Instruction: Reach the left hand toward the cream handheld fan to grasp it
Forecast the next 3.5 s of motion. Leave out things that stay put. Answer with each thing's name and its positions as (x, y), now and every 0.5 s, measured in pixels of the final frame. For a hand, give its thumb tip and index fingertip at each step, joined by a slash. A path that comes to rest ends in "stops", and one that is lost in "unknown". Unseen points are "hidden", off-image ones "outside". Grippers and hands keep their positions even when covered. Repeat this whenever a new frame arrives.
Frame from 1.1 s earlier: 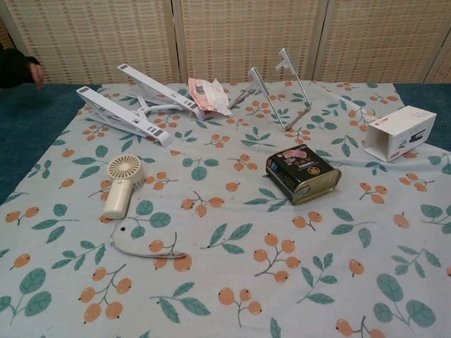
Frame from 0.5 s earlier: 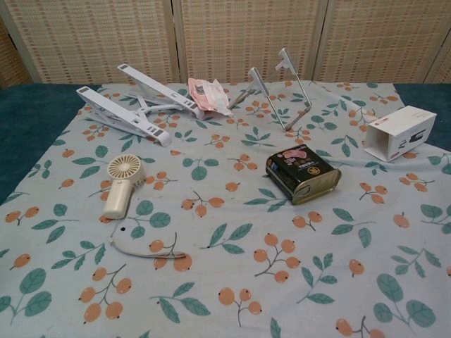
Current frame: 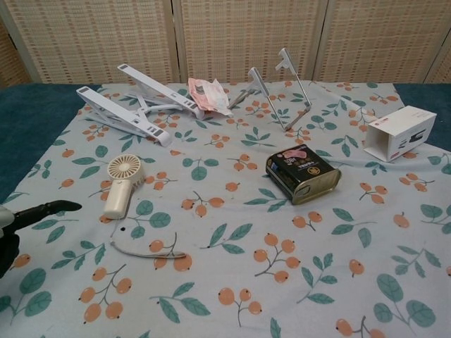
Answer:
robot hand: (6, 265)/(81, 207) (41, 243)/(107, 188) (53, 231)/(115, 179) (56, 226)/(117, 177) (58, 229)/(119, 179) (59, 231)/(121, 180) (58, 227)/(120, 174) (55, 217)/(119, 162)

